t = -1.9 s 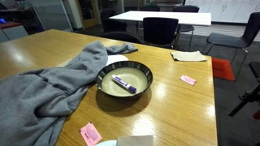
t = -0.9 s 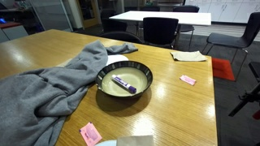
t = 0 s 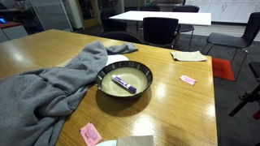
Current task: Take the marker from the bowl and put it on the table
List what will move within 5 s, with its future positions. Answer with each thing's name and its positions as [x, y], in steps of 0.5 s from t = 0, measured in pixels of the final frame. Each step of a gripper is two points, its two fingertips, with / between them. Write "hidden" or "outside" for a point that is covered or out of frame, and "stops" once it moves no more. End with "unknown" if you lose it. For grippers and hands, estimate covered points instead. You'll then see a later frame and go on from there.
purple and white marker: [124, 84] [124, 84] [124, 84] [124, 84] [124, 84] [124, 84] [124, 84] [124, 83] [119, 71] [115, 58] [127, 43]
gripper: outside [144, 6]/[123, 7] [135, 35]/[114, 42] [133, 52]/[113, 62] [134, 62]/[116, 73] [134, 68]/[118, 80] [131, 72]/[116, 83] [127, 78]/[119, 84] [122, 79]/[119, 82] [111, 62]/[107, 65] [119, 40]/[115, 43]

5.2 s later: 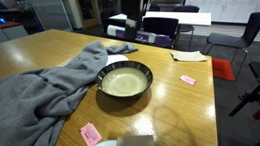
purple and white marker: [138, 35] [205, 31] [227, 45] [230, 57] [213, 70] [202, 89] [194, 101] [185, 110] [180, 110] [174, 105] [177, 106]
gripper: [131, 35]/[129, 38] [188, 33]/[196, 37] [225, 44]/[238, 48] [223, 57]/[234, 62] [206, 69]/[215, 74] [197, 88]/[205, 93] [188, 101]/[196, 105] [183, 109]/[190, 113] [171, 103]/[191, 115] [161, 84]/[192, 105] [169, 48]/[199, 70]

